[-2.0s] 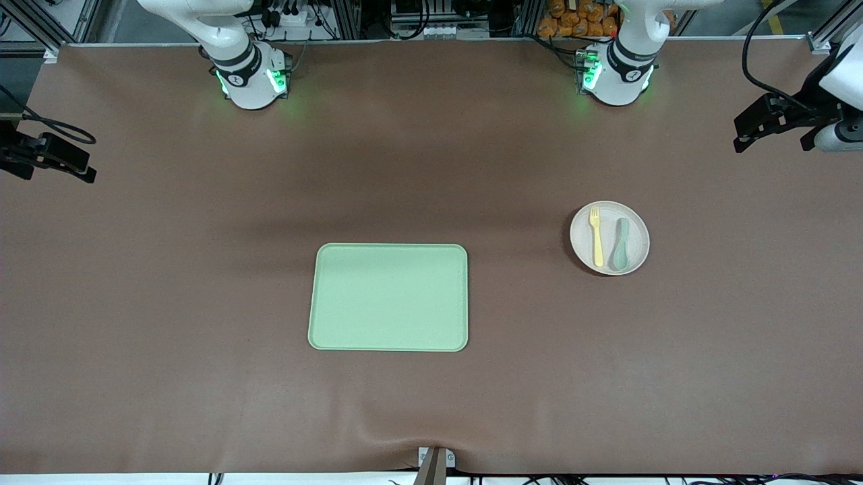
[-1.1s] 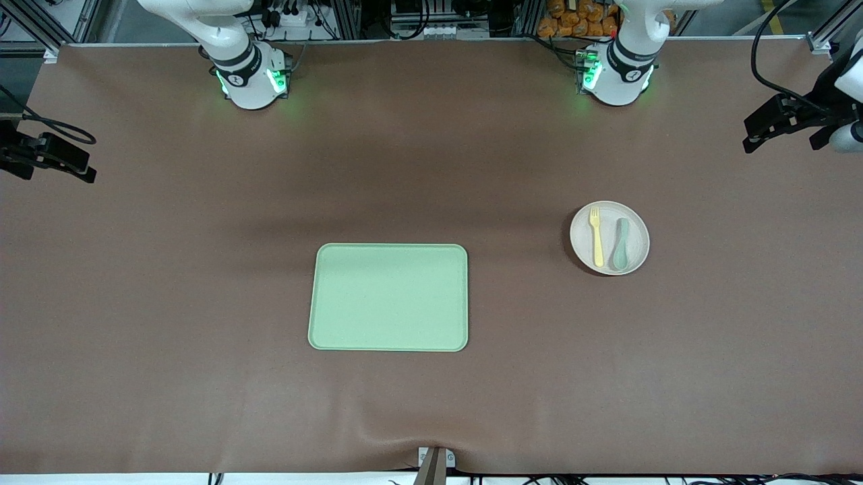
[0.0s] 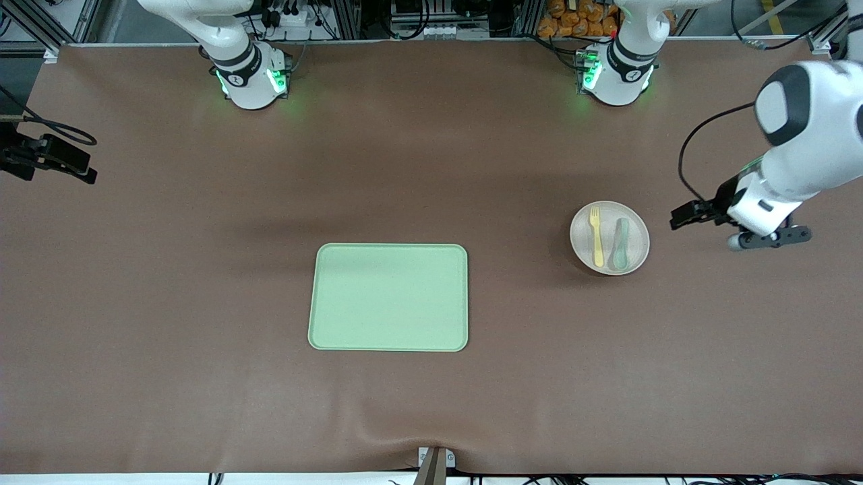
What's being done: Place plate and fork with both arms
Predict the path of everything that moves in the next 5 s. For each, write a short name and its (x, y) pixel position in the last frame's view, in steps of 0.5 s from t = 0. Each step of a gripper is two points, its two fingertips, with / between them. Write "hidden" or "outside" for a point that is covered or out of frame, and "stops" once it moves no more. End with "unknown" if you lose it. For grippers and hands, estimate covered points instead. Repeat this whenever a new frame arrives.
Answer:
round beige plate: (610, 238) (610, 238) (610, 238) (610, 238) (608, 238) (606, 243) (580, 261) (552, 279) (494, 290) (446, 297) (423, 301)
yellow fork: (596, 236) (596, 236) (596, 236) (596, 236) (595, 236) (592, 242) (567, 260) (539, 280) (482, 292) (436, 298) (414, 301)
grey-green spoon: (620, 244) (620, 244) (620, 244) (620, 244) (620, 244) (618, 249) (594, 265) (568, 284) (512, 293) (463, 299) (440, 302)
robot's left gripper: (675, 225)/(715, 221) (651, 238)/(684, 237) (650, 242)/(672, 245) (640, 244)/(655, 245) (635, 244)/(643, 245) (636, 247)/(638, 248) (633, 262)/(634, 263) (607, 283)/(609, 284) (530, 288)/(532, 288) (475, 295)/(477, 295) (453, 296)/(455, 296)

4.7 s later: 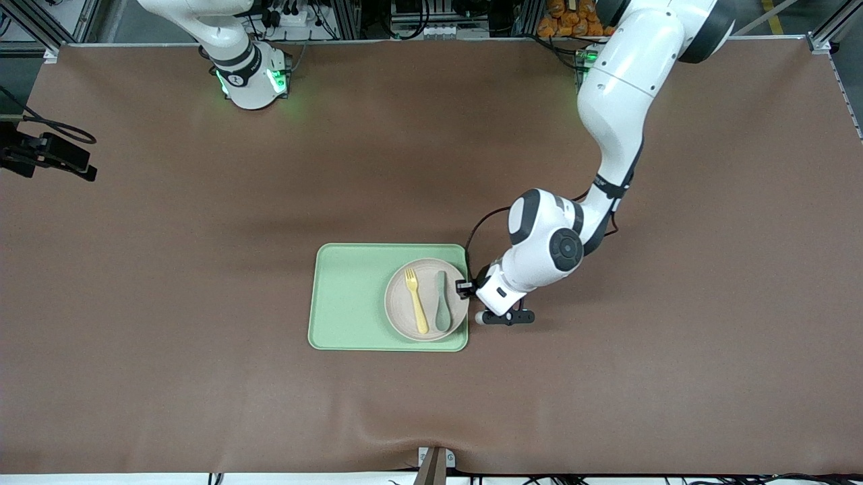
robot's left gripper: (462, 295)/(464, 295) (451, 296)/(453, 296) (442, 298)/(460, 298) (450, 310)/(485, 311) (499, 294)/(540, 295) (587, 266)/(634, 264) (643, 240)/(695, 235) (704, 205)/(760, 199) (729, 198)/(787, 192) stops
robot's right gripper: (35, 172)/(93, 175) (35, 172)/(93, 175) (68, 192)/(123, 192) (145, 237)/(195, 233) (244, 273)/(288, 267) (331, 292)/(366, 286) (378, 306)/(405, 299) (381, 308)/(402, 302) (384, 305)/(404, 299) (390, 302)/(408, 296) (395, 302)/(405, 299)

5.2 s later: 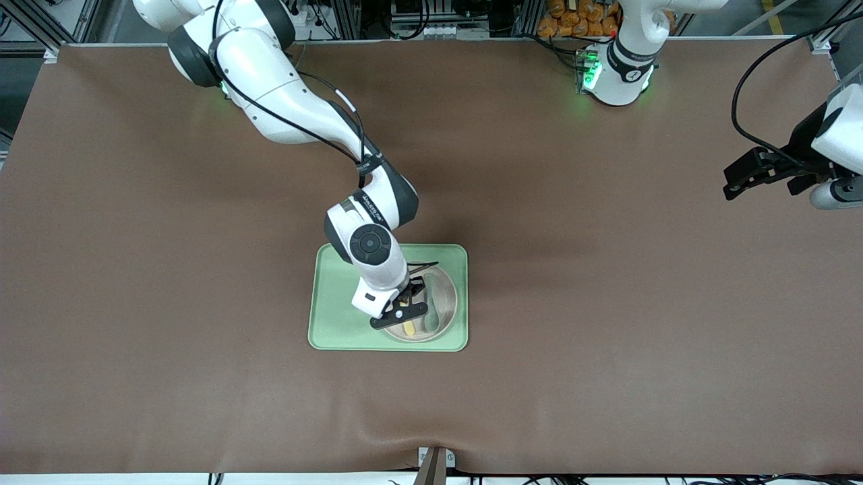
yellow fork: (405, 303) (406, 303) (401, 305) (379, 308) (351, 312) (347, 311) stops
robot's left gripper: (729, 195)/(787, 190) (728, 196)/(786, 190) (732, 192)/(790, 186) (732, 191)/(791, 185) (732, 191)/(790, 185) (730, 190)/(789, 185) (731, 189)/(790, 183) (728, 186)/(786, 181) (715, 170)/(773, 166) (711, 161)/(769, 157) (707, 159)/(765, 157)
robot's right gripper: (397, 301)/(404, 300) (400, 302)/(405, 301) (399, 300)/(405, 298) (378, 305)/(384, 304) (340, 308)/(346, 307) (337, 306)/(343, 306) (324, 303)/(352, 300) (278, 298)/(317, 297) (207, 293)/(249, 298) (146, 254)/(194, 260) (92, 218)/(145, 227)

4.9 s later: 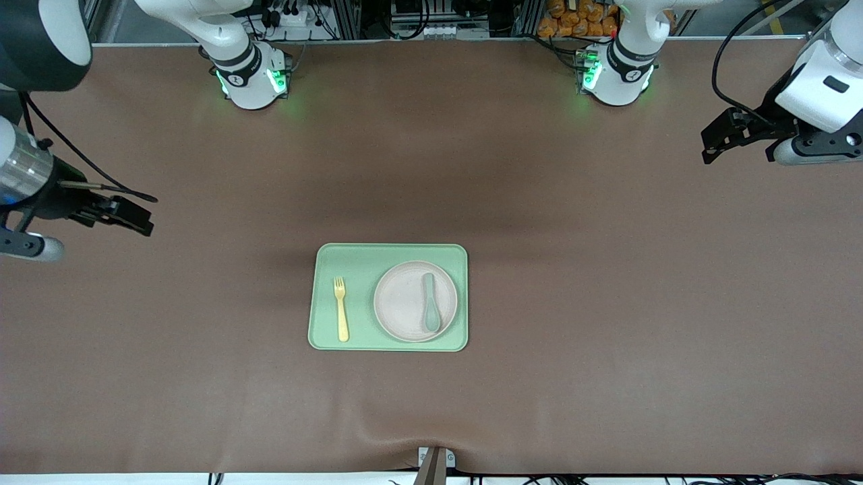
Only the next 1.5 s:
robot's right gripper: (95, 222)/(148, 230) (47, 200)/(102, 205) (39, 200)/(94, 204) (41, 192)/(98, 194)

